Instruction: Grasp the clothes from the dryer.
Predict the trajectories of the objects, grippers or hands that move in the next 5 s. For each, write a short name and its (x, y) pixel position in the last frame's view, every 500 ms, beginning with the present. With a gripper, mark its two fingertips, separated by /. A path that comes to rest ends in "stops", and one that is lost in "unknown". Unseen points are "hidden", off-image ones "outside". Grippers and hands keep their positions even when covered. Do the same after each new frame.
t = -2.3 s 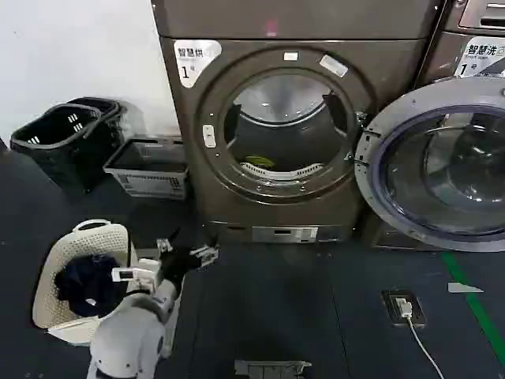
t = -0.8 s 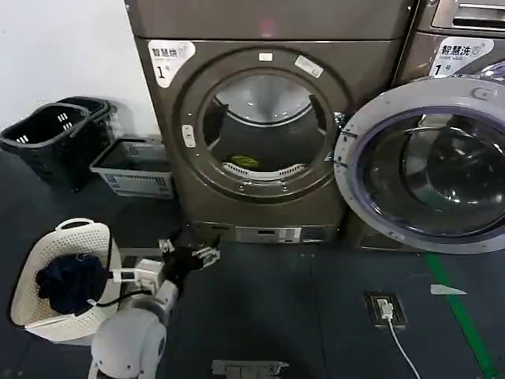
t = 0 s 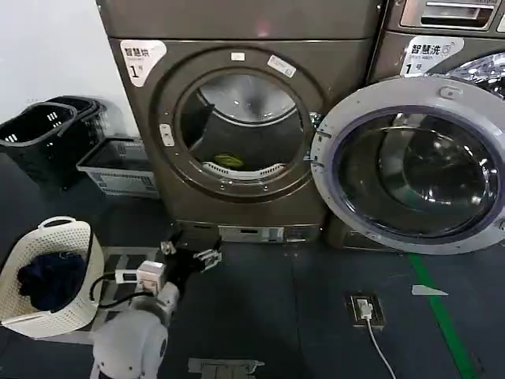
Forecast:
yellow-green cloth: (228, 161) (214, 161) (207, 161) (204, 162) (202, 167) (197, 177) (193, 185) (189, 195) (185, 208) (178, 222) (170, 236)

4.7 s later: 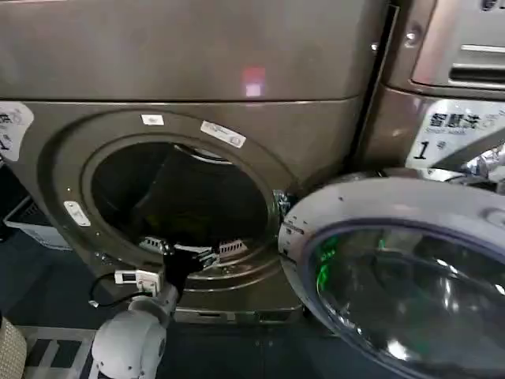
yellow-green cloth: (175, 227) (166, 241) (161, 251) (160, 252) hidden hidden hidden hidden hidden hidden (219, 208)
robot's left gripper: (181, 240)/(209, 244) (180, 240)/(208, 245) (172, 235)/(201, 240) (165, 224)/(191, 234) (164, 226)/(179, 248) (186, 231)/(184, 256) (189, 234)/(182, 259) (192, 246)/(185, 270) (187, 263)/(187, 263) (187, 265)/(187, 265) (206, 224)/(206, 224)

